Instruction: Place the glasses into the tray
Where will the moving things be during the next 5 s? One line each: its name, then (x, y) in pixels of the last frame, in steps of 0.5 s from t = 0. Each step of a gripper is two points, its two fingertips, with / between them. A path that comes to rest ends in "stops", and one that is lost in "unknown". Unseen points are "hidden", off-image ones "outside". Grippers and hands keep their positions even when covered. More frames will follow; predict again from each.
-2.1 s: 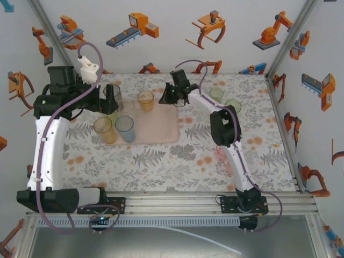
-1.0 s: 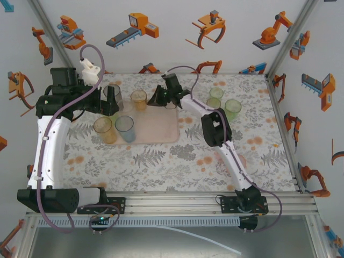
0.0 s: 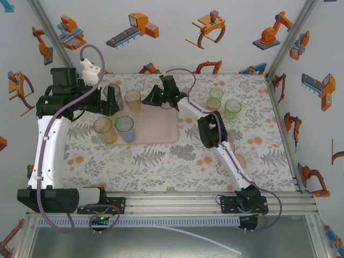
robot's left gripper: (97, 94)/(117, 100) (96, 94)/(116, 100) (95, 101)/(115, 108) (103, 109)/(121, 117) (111, 113)/(127, 122) (109, 118)/(125, 127) stops
robot's right gripper: (146, 96)/(147, 96) (154, 96)/(157, 97) (171, 90)/(178, 91) (219, 129)/(228, 130) (242, 156)/(251, 159) (245, 161)/(254, 166) (242, 154)/(251, 158) (237, 136)/(247, 140) (236, 138)/(245, 142) (235, 139)/(243, 142) (234, 139)/(241, 142)

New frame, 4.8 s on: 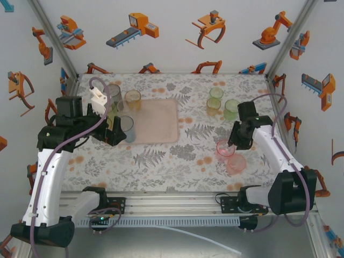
clear pink glass: (225, 150) (225, 149) (222, 147) (221, 145) (221, 143) (206, 135) (182, 127) (161, 127) (152, 129) (150, 130) (150, 131)
robot's left gripper: (107, 118)/(124, 127) (107, 118)/(124, 127) (107, 118)/(124, 127) (107, 118)/(124, 127) (107, 118)/(124, 127) (106, 117)/(123, 126) (101, 115)/(119, 122) (99, 114)/(118, 121) (101, 114)/(119, 122) (104, 115)/(122, 123) (104, 115)/(122, 123)
robot's right gripper: (234, 139)/(242, 142) (234, 139)/(239, 141) (234, 138)/(237, 140) (233, 139)/(235, 140) (234, 138)/(234, 138) (225, 126)/(225, 126) (193, 117)/(193, 117) (169, 116)/(170, 116) (161, 118)/(161, 118) (159, 120)/(160, 120) (157, 121)/(159, 121)

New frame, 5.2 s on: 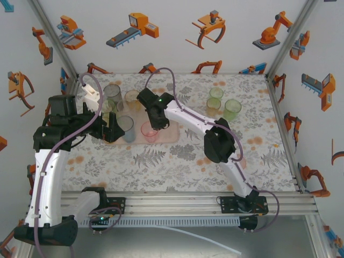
robot's right gripper: (157, 121)/(159, 121) (155, 120)/(161, 119) (152, 118)/(160, 117) (154, 113)/(163, 111) (184, 117)/(194, 115) (230, 124)/(241, 127) (239, 109)/(249, 113) (242, 100)/(251, 104) (241, 102)/(249, 105) (242, 102)/(249, 106) (241, 102)/(246, 105)

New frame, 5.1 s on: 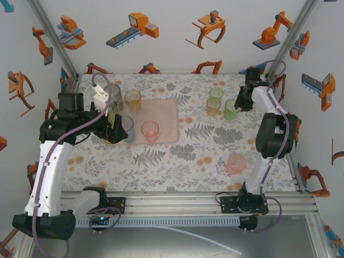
wide green glass: (232, 110) (232, 110) (231, 110) (233, 109) (233, 113) (212, 113) (180, 107) (160, 108) (155, 110) (153, 111) (152, 113)
robot's right gripper: (241, 103)/(246, 105) (242, 105)/(245, 106) (244, 106)/(244, 107) (247, 105)/(247, 105) (250, 107)/(250, 107) (226, 105)/(226, 105) (190, 97)/(190, 97) (169, 97)/(169, 97) (164, 100)/(164, 100) (162, 103)/(162, 103) (160, 104)/(162, 104)

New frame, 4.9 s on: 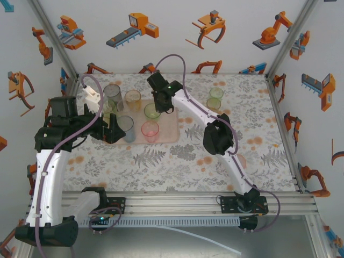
robot's left gripper: (106, 117)/(122, 124) (106, 117)/(122, 124) (105, 117)/(122, 125) (106, 117)/(122, 125) (105, 117)/(122, 125) (105, 117)/(122, 125) (108, 117)/(124, 125) (111, 117)/(126, 126) stops
robot's right gripper: (161, 104)/(162, 104) (160, 104)/(161, 104) (158, 105)/(161, 105) (156, 102)/(161, 102) (156, 101)/(161, 101) (163, 89)/(170, 88) (217, 114)/(227, 115) (248, 141)/(258, 145) (245, 149)/(254, 153) (245, 161)/(252, 166) (245, 162)/(252, 167)

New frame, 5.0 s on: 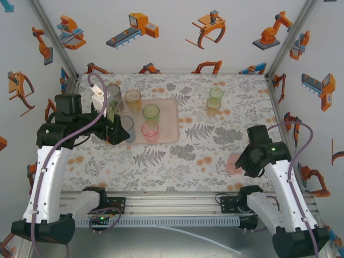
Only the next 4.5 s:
textured salmon-pink glass: (236, 164) (236, 164) (236, 164) (235, 164) (233, 163) (230, 163) (229, 162) (229, 154) (230, 149) (229, 136)
robot's left gripper: (113, 117)/(128, 126) (113, 117)/(128, 127) (113, 117)/(128, 127) (112, 117)/(128, 127) (112, 117)/(128, 127) (112, 117)/(128, 127) (111, 116)/(127, 126) (110, 115)/(126, 125) (105, 116)/(123, 125) (103, 117)/(121, 127)
robot's right gripper: (245, 162)/(252, 167) (246, 160)/(253, 166) (244, 161)/(251, 166) (244, 161)/(249, 165) (242, 162)/(246, 165) (243, 162)/(244, 163) (243, 162)/(243, 162) (244, 155)/(244, 155) (245, 148)/(245, 148) (244, 134)/(244, 134)

